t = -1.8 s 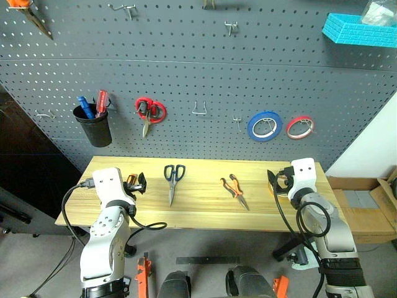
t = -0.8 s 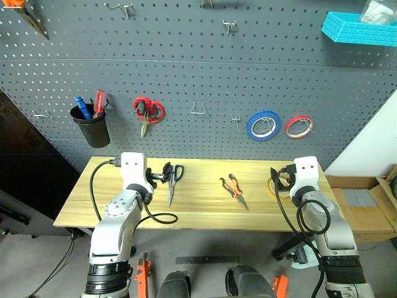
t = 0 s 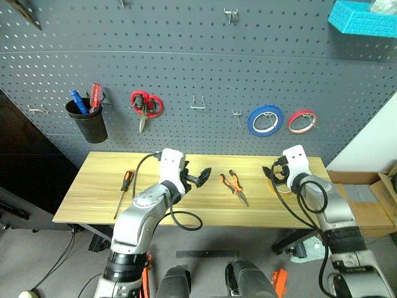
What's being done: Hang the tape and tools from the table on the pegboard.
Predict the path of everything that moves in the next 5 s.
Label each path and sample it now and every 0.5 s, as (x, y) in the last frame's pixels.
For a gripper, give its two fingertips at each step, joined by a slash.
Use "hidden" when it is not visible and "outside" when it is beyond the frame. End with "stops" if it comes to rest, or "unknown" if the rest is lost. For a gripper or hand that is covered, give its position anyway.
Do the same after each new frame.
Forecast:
yellow tape roll: (280, 183) (283, 173) (283, 171) (283, 170) (284, 164) (285, 155) (263, 135) (248, 123) (242, 124) (234, 124) (234, 119)
orange and black pliers: (234, 187) (237, 178) (237, 177) (237, 176) (237, 176) (237, 176) (235, 178) stops
blue-handled scissors: (171, 178) (171, 168) (170, 167) (170, 165) (170, 166) (170, 166) (170, 170) (171, 173) stops
orange and black screwdriver: (124, 192) (122, 183) (121, 182) (120, 181) (121, 181) (121, 182) (121, 185) (123, 187) stops
left gripper: (185, 161)/(211, 168) (224, 168)/(248, 181) (227, 168)/(251, 182) (230, 169)/(253, 183) (222, 158)/(246, 173) (209, 139)/(234, 155) (190, 129)/(217, 143) (185, 122)/(214, 134) (194, 118)/(221, 131) (192, 136)/(221, 149) (182, 168)/(212, 179)
right gripper: (262, 166)/(288, 159) (261, 169)/(285, 163) (266, 171)/(285, 165) (271, 172)/(284, 167) (271, 170)/(281, 165) (268, 166)/(276, 162) (247, 151)/(252, 145) (235, 140)/(240, 133) (231, 143)/(244, 130) (229, 158)/(249, 141) (229, 175)/(249, 164)

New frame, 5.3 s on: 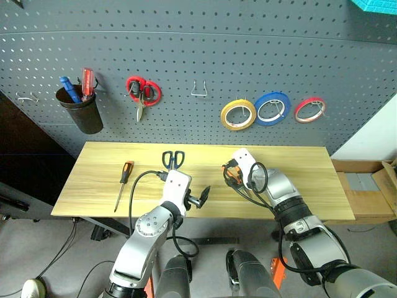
yellow tape roll: (238, 115) (243, 111) (242, 110) (238, 108) (242, 110) (242, 115) (244, 119) (248, 120) (252, 119) (251, 111) (254, 110)
orange and black pliers: (236, 178) (236, 175) (236, 175) (233, 174) (221, 165) (199, 129) (185, 72) (186, 52) (202, 42) (206, 39) (211, 57)
blue-handled scissors: (172, 169) (171, 167) (170, 166) (169, 166) (170, 166) (172, 170) (174, 173) (176, 173) (178, 171) (178, 165) (179, 163)
left gripper: (182, 178)/(210, 186) (187, 178)/(215, 187) (188, 177)/(217, 187) (187, 173)/(215, 183) (171, 157)/(201, 167) (154, 138)/(188, 144) (156, 128)/(190, 134) (159, 130)/(192, 137) (152, 119)/(187, 124) (144, 128)/(179, 134) (135, 131)/(172, 138)
right gripper: (225, 179)/(246, 168) (229, 183)/(246, 173) (234, 181)/(243, 175) (233, 180)/(239, 175) (219, 173)/(226, 166) (196, 140)/(204, 133) (182, 85)/(191, 81) (183, 66)/(192, 62) (198, 58)/(208, 55) (201, 55)/(211, 53) (206, 70)/(215, 67)

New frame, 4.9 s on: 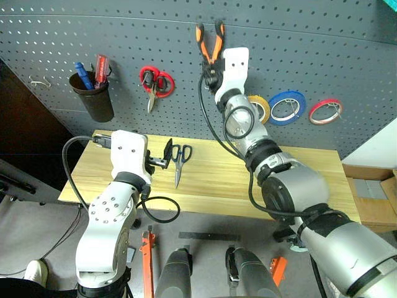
yellow tape roll: (254, 110) (256, 110) (256, 109) (256, 110) (248, 110) (243, 109) (242, 104) (242, 101) stops
orange and black pliers: (211, 53) (213, 71) (213, 72) (214, 73) (206, 74) (202, 73) (199, 65) (198, 61) stops
blue-handled scissors: (179, 163) (179, 163) (179, 163) (180, 164) (175, 165) (172, 165) (169, 162) (169, 160) stops
left gripper: (136, 131)/(172, 138) (134, 130)/(171, 137) (138, 125)/(174, 132) (145, 127)/(178, 131) (152, 155)/(183, 155) (155, 170)/(184, 170) (154, 174)/(182, 175) (153, 171)/(178, 173) (154, 169)/(178, 172) (161, 170)/(171, 172) (161, 168)/(166, 169)
right gripper: (206, 66)/(215, 64) (207, 83)/(215, 81) (204, 89)/(221, 87) (203, 120)/(226, 107) (211, 160)/(223, 136) (210, 184)/(216, 157) (212, 179)/(220, 154) (210, 178)/(219, 155) (208, 177)/(218, 153) stops

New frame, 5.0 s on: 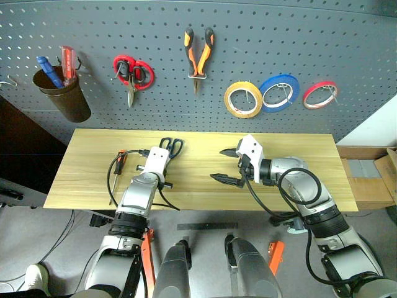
yellow tape roll: (243, 100) (245, 101) (243, 109) (243, 114) (242, 117) (241, 120) (240, 119) (240, 117) (242, 108) (248, 96) (249, 89)
orange and black pliers: (198, 60) (200, 60) (203, 73) (203, 80) (203, 84) (203, 88) (202, 87) (201, 85) (201, 73) (200, 53) (199, 43)
blue-handled scissors: (167, 158) (165, 157) (142, 134) (135, 121) (141, 119) (146, 116) (147, 113) (145, 108) (141, 96) (128, 80) (125, 74)
orange and black screwdriver: (118, 175) (118, 175) (121, 179) hidden hidden hidden hidden hidden (121, 178) (116, 170) (113, 167)
left gripper: (161, 168)/(166, 169) (159, 166)/(164, 167) (134, 156)/(140, 157) (128, 146)/(134, 146) (135, 142)/(140, 143) (141, 139)/(146, 139) (127, 148)/(140, 149) (101, 166)/(128, 166) (83, 173)/(116, 174) (85, 164)/(115, 165) (92, 159)/(119, 160)
right gripper: (210, 175)/(220, 152) (207, 166)/(220, 144) (201, 139)/(220, 124) (198, 128)/(218, 114) (196, 127)/(216, 112) (195, 125)/(215, 110) (189, 136)/(209, 119) (179, 154)/(198, 133) (170, 167)/(188, 145) (176, 165)/(194, 144) (179, 165)/(197, 144)

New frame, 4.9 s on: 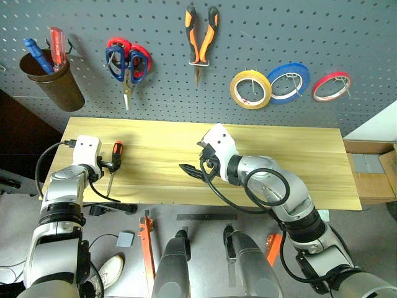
yellow tape roll: (251, 89) (243, 87) (241, 86) (243, 88) (246, 95) (245, 102) (245, 109) (244, 109) (245, 106) (244, 106) (238, 110)
orange and black pliers: (200, 43) (191, 42) (190, 41) (194, 43) (199, 52) (202, 62) (205, 71) (205, 72) (204, 68) (203, 69) (198, 76)
blue-handled scissors: (126, 74) (122, 73) (121, 73) (123, 73) (133, 78) (140, 85) (147, 92) (147, 92) (144, 90) (144, 90) (140, 96)
orange and black screwdriver: (114, 166) (109, 169) (105, 169) (106, 164) (98, 130) (75, 78) (52, 26) (56, 32) (63, 61) (67, 78) (69, 84)
left gripper: (91, 160)/(118, 161) (98, 158)/(123, 158) (103, 159)/(112, 160) (104, 154)/(112, 155) (94, 119)/(102, 120) (70, 66)/(78, 65) (45, 13)/(54, 11) (50, 24)/(59, 22) (52, 49)/(74, 48) (63, 70)/(98, 69) (100, 108)/(134, 107)
right gripper: (179, 165)/(197, 143) (178, 165)/(197, 144) (177, 163)/(196, 142) (177, 158)/(196, 137) (176, 143)/(195, 124) (170, 118)/(192, 102) (165, 94)/(190, 80) (163, 104)/(189, 85) (165, 114)/(189, 93) (179, 120)/(205, 102) (214, 129)/(243, 118)

